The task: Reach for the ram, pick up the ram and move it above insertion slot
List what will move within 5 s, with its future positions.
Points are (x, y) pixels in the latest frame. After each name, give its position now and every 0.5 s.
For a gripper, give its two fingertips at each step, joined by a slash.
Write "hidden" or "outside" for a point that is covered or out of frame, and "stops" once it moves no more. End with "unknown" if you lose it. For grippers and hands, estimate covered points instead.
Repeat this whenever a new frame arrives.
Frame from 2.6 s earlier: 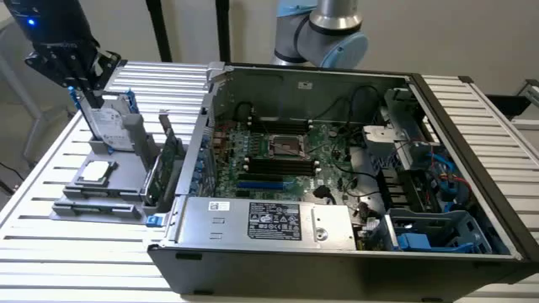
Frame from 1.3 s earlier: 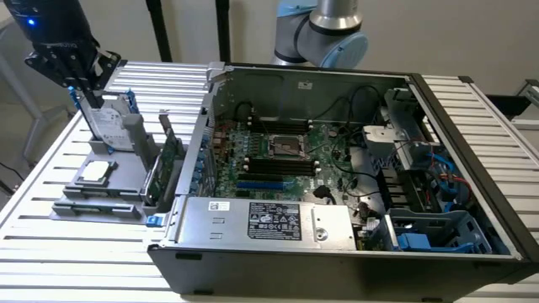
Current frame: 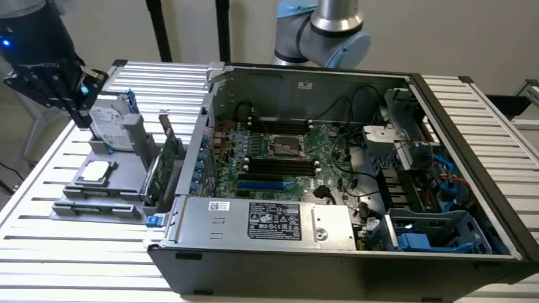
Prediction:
gripper: (88, 124)/(88, 124) (83, 135)/(82, 135) (81, 141)/(80, 141) (78, 146)/(77, 146) (74, 147)/(74, 147) stops

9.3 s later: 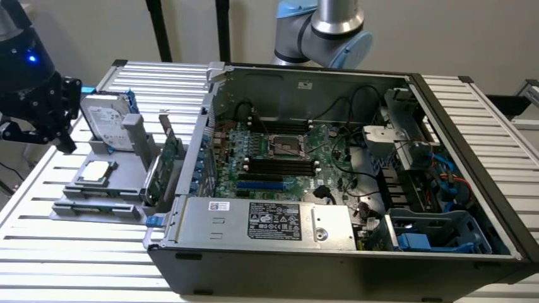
gripper: (69, 151)/(69, 151) (71, 151)/(70, 151) (71, 151)/(71, 151) (74, 148)/(69, 155) (78, 151)/(70, 161) (80, 155)/(73, 165) (83, 159)/(75, 169) (85, 163)/(78, 173) (87, 167)/(80, 177) (89, 170)/(82, 181) (91, 174)/(85, 184)

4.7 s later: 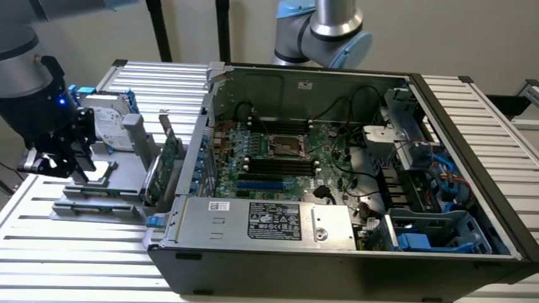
gripper: (90, 172)/(83, 182) (92, 175)/(85, 185) (94, 179)/(87, 189) (96, 183)/(89, 193) (97, 189)/(90, 199) (96, 196)/(90, 206) (98, 199)/(92, 210) (99, 201)/(93, 211) stops

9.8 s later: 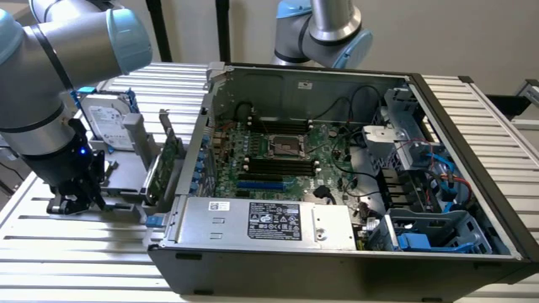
green RAM stick: (94, 209) (92, 205) (90, 201) (87, 196) (84, 188) (85, 180) (89, 171) (98, 163) (106, 155) (115, 147) (123, 139)
gripper: (99, 208)/(98, 210) (98, 208)/(97, 209) (95, 203)/(95, 205) (91, 196)/(90, 198) (87, 189)/(86, 190) (89, 180)/(88, 182) (92, 171)/(91, 173) (96, 161)/(96, 163) (105, 151)/(105, 153) (116, 141)/(115, 142) (130, 135)/(129, 136)

